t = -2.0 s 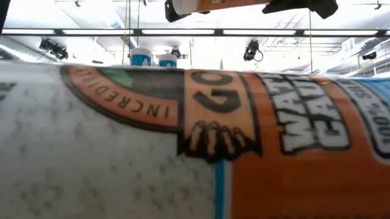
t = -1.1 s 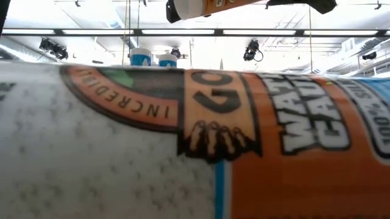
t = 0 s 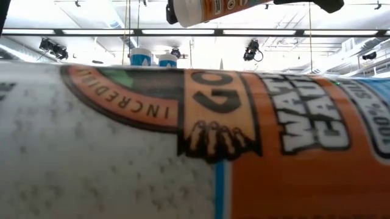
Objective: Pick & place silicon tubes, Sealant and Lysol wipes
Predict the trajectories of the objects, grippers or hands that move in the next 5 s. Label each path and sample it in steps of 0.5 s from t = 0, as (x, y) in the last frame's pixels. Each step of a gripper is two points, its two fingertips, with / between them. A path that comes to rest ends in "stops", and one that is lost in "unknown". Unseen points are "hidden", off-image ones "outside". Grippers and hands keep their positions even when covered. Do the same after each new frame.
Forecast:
orange and white Gorilla caulk tube: (228, 2) (228, 7) (228, 11) (229, 15) (239, 4) hidden hidden hidden hidden hidden hidden
robot's left gripper: (209, 18)/outside (197, 23)/outside (198, 24)/(202, 2) (199, 30)/(204, 15) (214, 21)/(221, 8) (234, 0)/outside outside outside outside outside outside
robot's right gripper: (275, 2)/outside (284, 6)/outside (288, 27)/(290, 5) (300, 14)/(315, 23) (305, 7)/(315, 28) outside/(324, 8) outside outside outside outside outside

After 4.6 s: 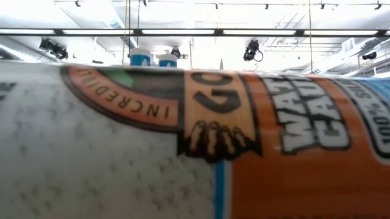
orange and white Gorilla caulk tube: hidden hidden hidden hidden (249, 19) (248, 52) (247, 77) (246, 95) (246, 103) stops
robot's right gripper: outside outside outside outside outside (231, 37)/(238, 41) (233, 62)/(241, 65) (230, 80)/(238, 82) (229, 87)/(238, 89) (234, 89)/(243, 91) (231, 90)/(240, 92)

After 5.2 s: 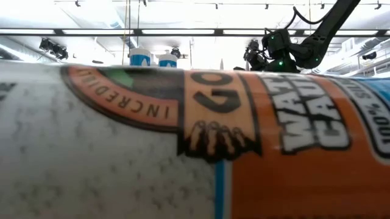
orange and white Gorilla caulk tube: (244, 145) (244, 145) (244, 145) (244, 145) (244, 145) (244, 145) (244, 145) (244, 145) (244, 145) (251, 145) (262, 146)
robot's left gripper: outside outside outside outside outside (136, 2)/outside (121, 20)/outside (118, 16)/outside stops
robot's right gripper: (229, 88)/(240, 91) (231, 76)/(242, 79) (228, 56)/(239, 59) (230, 18)/(237, 23) (251, 0)/(249, 2) outside outside/(253, 30) outside/(298, 30) outside/(347, 71) outside/(387, 147) outside/(376, 166)

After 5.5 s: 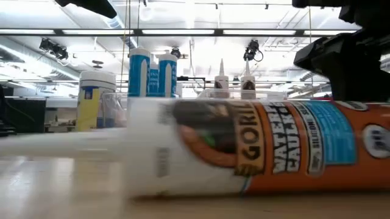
orange and white Gorilla caulk tube: (274, 147) (282, 79) (289, 26) (284, 0) (286, 0) hidden hidden hidden hidden hidden hidden
robot's left gripper: (116, 14)/outside (115, 8)/outside outside outside outside outside outside outside outside outside outside
robot's right gripper: outside/(349, 147) (352, 70)/(322, 73) (313, 36)/(309, 38) outside outside outside outside outside outside outside outside

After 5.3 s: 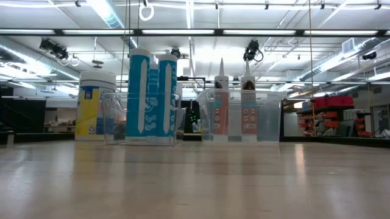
orange and white Gorilla caulk tube: hidden hidden hidden hidden hidden hidden hidden (252, 18) (243, 28) (234, 49) (231, 70)
robot's right gripper: outside outside outside outside outside outside outside outside/(251, 1) (232, 24)/(241, 29) (224, 42)/(233, 45) (217, 62)/(226, 65)

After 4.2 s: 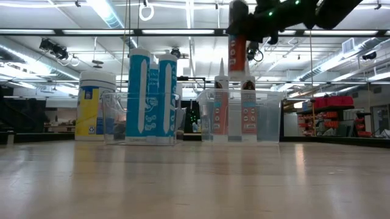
orange and white Gorilla caulk tube: (238, 35) (232, 58) (234, 75) (238, 82) (239, 85) (238, 88) (238, 90) (236, 91) (234, 92) (232, 100) (231, 100)
robot's right gripper: (227, 31)/(235, 35) (221, 52)/(230, 55) (219, 67)/(228, 69) (228, 75)/(237, 78) (228, 79)/(237, 82) (228, 82)/(237, 85) (227, 86)/(236, 88) (224, 85)/(234, 88) (223, 86)/(232, 89) (223, 87)/(233, 90) (219, 85)/(229, 88)

